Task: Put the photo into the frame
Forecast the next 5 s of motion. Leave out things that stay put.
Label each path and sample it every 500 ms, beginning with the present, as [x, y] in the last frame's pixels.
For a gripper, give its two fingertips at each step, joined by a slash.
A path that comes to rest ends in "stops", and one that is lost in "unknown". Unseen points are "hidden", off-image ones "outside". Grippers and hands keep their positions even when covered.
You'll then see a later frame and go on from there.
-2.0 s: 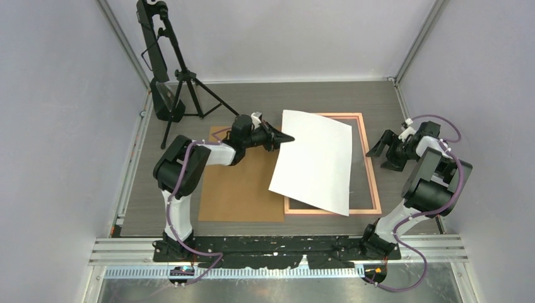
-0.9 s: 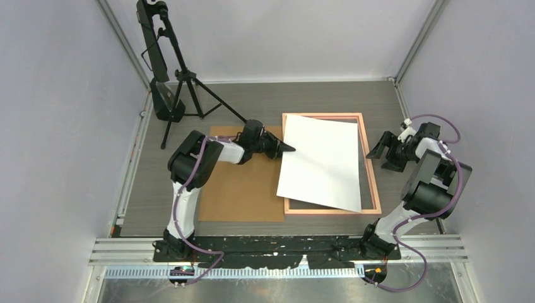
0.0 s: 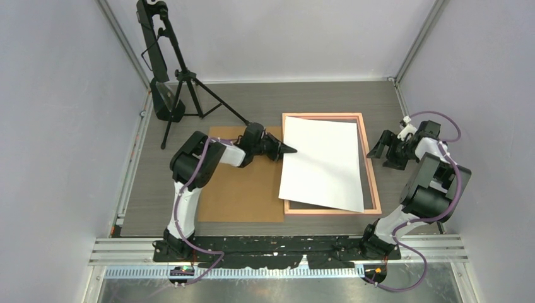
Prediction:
robot's left gripper: [296, 150]/[296, 150] [291, 149]/[292, 149] [291, 149]/[291, 149] [291, 150]/[291, 150] [294, 144]/[294, 144] [297, 135]/[297, 135] [301, 140]/[301, 140] [303, 137]/[303, 136] [303, 139]/[304, 138] [302, 142]/[305, 135] [298, 146]/[305, 135]
robot's right gripper: [368, 156]/[383, 164] [358, 156]/[374, 159] [363, 161]/[380, 162] [367, 160]/[374, 161] stops

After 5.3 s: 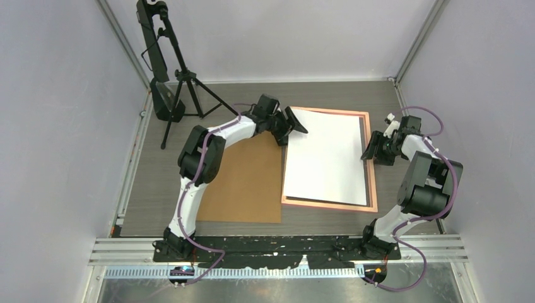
white photo sheet: [326, 157] [329, 158] [328, 157] [328, 158] [328, 158] [329, 158] [329, 158] [329, 158] [329, 158] [334, 157] [340, 157]
pink wooden picture frame: [329, 159] [329, 159] [329, 159] [329, 159] [329, 159] [329, 159] [329, 159] [329, 159] [329, 159] [335, 158] [341, 157]
robot's left gripper: [296, 143]/[307, 132] [297, 148]/[312, 139] [295, 143]/[311, 134] [291, 143]/[309, 135] [291, 143]/[310, 135] [287, 138]/[307, 133] [241, 140]/[262, 143] [201, 157]/[223, 162] [194, 164]/[215, 166] [191, 167]/[212, 166] [192, 172]/[212, 170]
robot's right gripper: [362, 158]/[373, 162] [362, 157]/[374, 161] [362, 156]/[374, 160] [362, 156]/[374, 160] [363, 156]/[374, 160] [364, 151]/[375, 155] [334, 146]/[347, 142] [285, 153]/[294, 142] [280, 161]/[286, 150] [288, 161]/[294, 150] [293, 167]/[301, 155]

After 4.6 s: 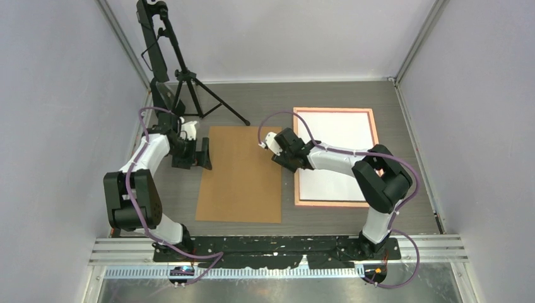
brown backing board: [242, 174] [242, 174] [242, 174] [242, 174] [242, 174] [242, 174] [243, 173] [244, 170] [245, 167] [247, 163] [248, 160]
robot's left gripper: [191, 168]/[211, 168] [192, 172]/[212, 170] [195, 173]/[214, 170] [196, 173]/[215, 170] [199, 176]/[217, 172] [200, 175]/[218, 170] [205, 173]/[220, 168] [205, 168]/[220, 165] [207, 162]/[220, 161] [210, 154]/[221, 154] [228, 154]/[235, 157]
robot's right gripper: [292, 163]/[298, 152] [287, 164]/[296, 151] [271, 167]/[284, 160] [272, 170]/[285, 166] [270, 169]/[282, 167] [268, 168]/[279, 167] [272, 165]/[282, 166] [273, 165]/[284, 165] [274, 164]/[285, 165] [275, 164]/[285, 164] [270, 163]/[279, 163]

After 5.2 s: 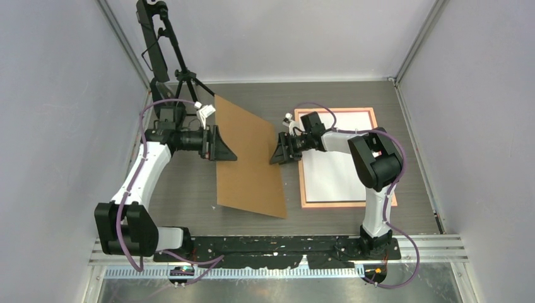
brown backing board: [248, 160] [246, 158] [243, 154] [236, 151] [233, 150] [231, 148] [229, 147] [236, 142] [246, 136] [253, 136] [259, 138]
robot's left gripper: [230, 155]/[237, 157] [225, 145]/[230, 145] [227, 143]/[228, 143] [223, 134]/[223, 134] [228, 133]/[228, 133] [224, 146]/[225, 146] [226, 134]/[226, 134] [238, 122]/[238, 122] [249, 120]/[249, 120] [261, 120]/[261, 121] [271, 121]/[273, 122]
robot's right gripper: [270, 163]/[278, 163] [270, 163]/[278, 163] [272, 159]/[281, 160] [270, 132]/[281, 132] [271, 130]/[281, 130] [271, 132]/[281, 132] [270, 131]/[279, 132] [273, 120]/[281, 123] [277, 103]/[286, 109] [275, 93]/[284, 100] [274, 95]/[285, 102]

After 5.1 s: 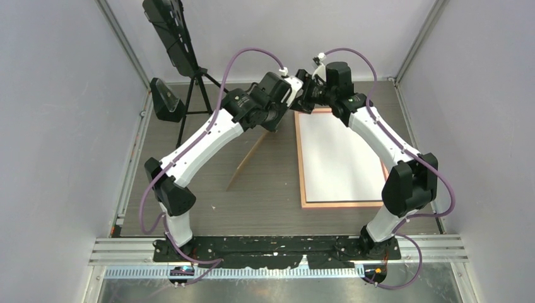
brown backing board: [261, 139] [266, 142] [272, 145] [280, 146] [293, 145] [307, 144] [308, 144] [310, 145] [316, 147] [334, 153] [353, 154]
robot's left gripper: [271, 120]/[275, 123] [262, 120]/[281, 134] [245, 119]/[269, 137] [232, 122]/[256, 137] [235, 119]/[257, 130] [243, 117]/[263, 126] [254, 135]/[271, 141] [262, 139]/[275, 142] [267, 139]/[277, 141] [262, 134]/[274, 139] [260, 137]/[273, 142]
robot's right gripper: [274, 99]/[286, 106] [281, 106]/[291, 111] [293, 111]/[297, 113] [311, 117]/[312, 118] [328, 111]/[328, 111] [338, 114]/[338, 115] [343, 118]/[343, 118] [346, 116]/[346, 116] [349, 119]/[349, 119] [367, 126]/[368, 127] [388, 120]/[388, 121]

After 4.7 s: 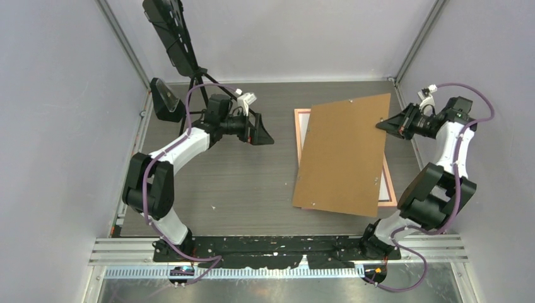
brown backing board: [344, 156] [356, 152] [357, 149] [353, 148] [350, 147] [348, 146] [346, 145] [343, 148] [342, 150] stops
robot's right gripper: [377, 125]/[377, 126] [391, 117]/[391, 118] [386, 114]/[386, 114] [380, 112]/[380, 112] [377, 108]/[377, 108] [372, 108]/[372, 108] [370, 111]/[370, 111] [367, 115]/[367, 116] [366, 118]/[366, 118] stops

